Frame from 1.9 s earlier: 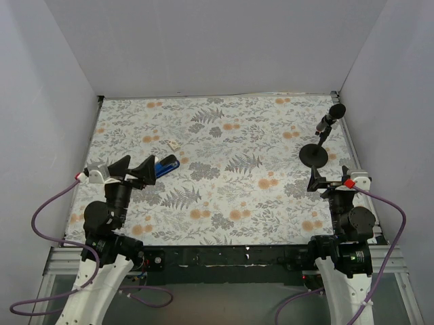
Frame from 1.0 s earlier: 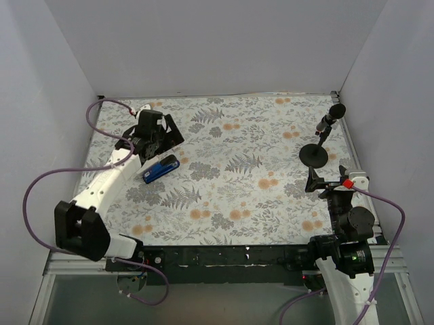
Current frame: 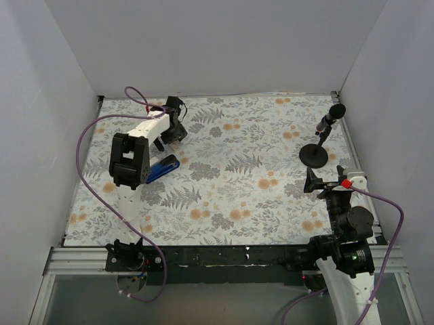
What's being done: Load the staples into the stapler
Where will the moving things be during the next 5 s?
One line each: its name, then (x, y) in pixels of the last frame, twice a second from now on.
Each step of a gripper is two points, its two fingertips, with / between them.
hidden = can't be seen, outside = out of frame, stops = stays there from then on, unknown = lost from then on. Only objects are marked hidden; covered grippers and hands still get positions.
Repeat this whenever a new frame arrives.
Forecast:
small white staple box: (174, 145) (174, 145) hidden hidden (180, 142) (180, 142) (185, 150) (201, 174) (220, 212) (226, 213) (229, 211)
robot's left gripper: (163, 150)/(178, 141) (168, 150)/(178, 144) (183, 151)/(192, 149) (182, 154)/(201, 150) (169, 139)/(191, 136) (169, 143)/(190, 141) (176, 147)/(190, 146) (196, 165)/(209, 165) (211, 209)/(226, 208) (218, 213)/(242, 207) (206, 193)/(230, 200)
robot's right gripper: (309, 166)/(337, 165) (309, 166)/(337, 165) (306, 167)/(334, 164) (295, 171)/(320, 161) (292, 174)/(317, 164) (292, 174)/(316, 164) (292, 175)/(317, 165) (291, 176)/(315, 166) (270, 184)/(287, 173) (266, 189)/(280, 180) (262, 191)/(276, 190)

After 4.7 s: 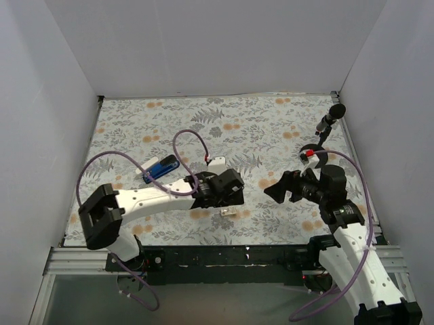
robot's left gripper: (213, 200)/(238, 198) (208, 196)/(226, 212) (223, 200)/(231, 219) (229, 204)/(234, 217) (229, 209)/(232, 217) stops
robot's right gripper: (265, 189)/(279, 185) (258, 197)/(271, 197) (251, 202)/(262, 203) (248, 204)/(256, 206) (242, 207)/(250, 209) (240, 206)/(246, 208) (238, 208)/(242, 209) (237, 208)/(240, 209) (236, 208)/(239, 209) (237, 209)/(237, 209) (243, 208)/(243, 208)

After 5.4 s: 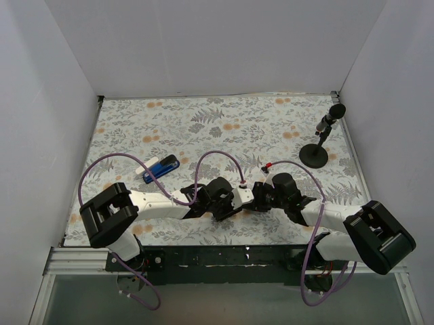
robot's left gripper: (229, 208)/(232, 215) (229, 208)/(232, 216) (229, 209)/(232, 216) (228, 209)/(231, 216) (228, 209)/(231, 216) (228, 210)/(230, 217) (225, 205)/(229, 212) (217, 191)/(233, 196) (211, 202)/(234, 204) (225, 202)/(246, 205) (239, 193)/(261, 198)
robot's right gripper: (240, 205)/(243, 205) (237, 206)/(239, 206) (236, 206)/(238, 206) (236, 207)/(238, 207) (235, 208)/(238, 208) (234, 209)/(237, 209) (237, 205)/(242, 205) (250, 199)/(258, 199) (253, 199)/(262, 200) (257, 198)/(265, 199) (261, 197)/(268, 198)

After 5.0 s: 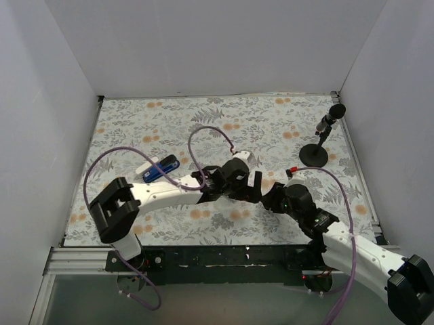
small white staple box: hidden (231, 194) (231, 194) (231, 194) (231, 194) (232, 194) (232, 195) (233, 196) (234, 201) (235, 202) hidden
robot's left gripper: (238, 191)/(261, 196) (217, 176)/(237, 174) (222, 186)/(237, 183) (223, 192)/(235, 189) (224, 193)/(236, 190) (224, 193)/(235, 191) (217, 184)/(232, 187) (216, 198)/(232, 211) (218, 194)/(231, 208) (227, 200)/(235, 211) (232, 203)/(236, 209)
robot's right gripper: (260, 198)/(267, 199) (245, 200)/(251, 202) (239, 197)/(243, 199) (238, 197)/(241, 198) (237, 196)/(240, 197) (239, 195)/(240, 195) (239, 191)/(239, 191) (239, 192)/(239, 192) (240, 197)/(240, 197) stops

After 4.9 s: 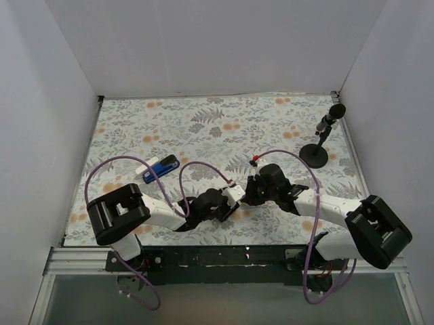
robot's right gripper: (241, 199)/(241, 199) (245, 196)/(245, 196) (241, 196)/(242, 196) (240, 199)/(241, 199) (240, 200)/(242, 200) (242, 202)/(243, 201) (244, 202)/(244, 202) (252, 202)/(252, 202) (243, 199)/(245, 199) stops

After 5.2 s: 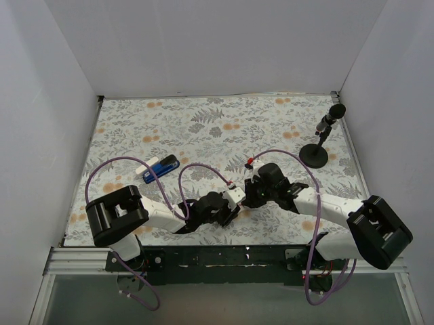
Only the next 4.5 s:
robot's left gripper: (233, 209)/(237, 215) (233, 209)/(237, 215) (226, 207)/(237, 220) (215, 198)/(230, 198) (219, 207)/(231, 198) (231, 201)/(237, 196) (234, 199)/(236, 197) (232, 199)/(234, 197) (228, 203)/(236, 198) (230, 190)/(246, 203)
robot's right gripper: (242, 202)/(243, 202) (242, 204)/(244, 204) (244, 204)/(244, 204) (246, 199)/(246, 199) (244, 195)/(244, 195) (242, 195)/(242, 195) (242, 195)/(242, 195) (246, 193)/(246, 193) (252, 195)/(252, 195) (254, 198)/(254, 198)

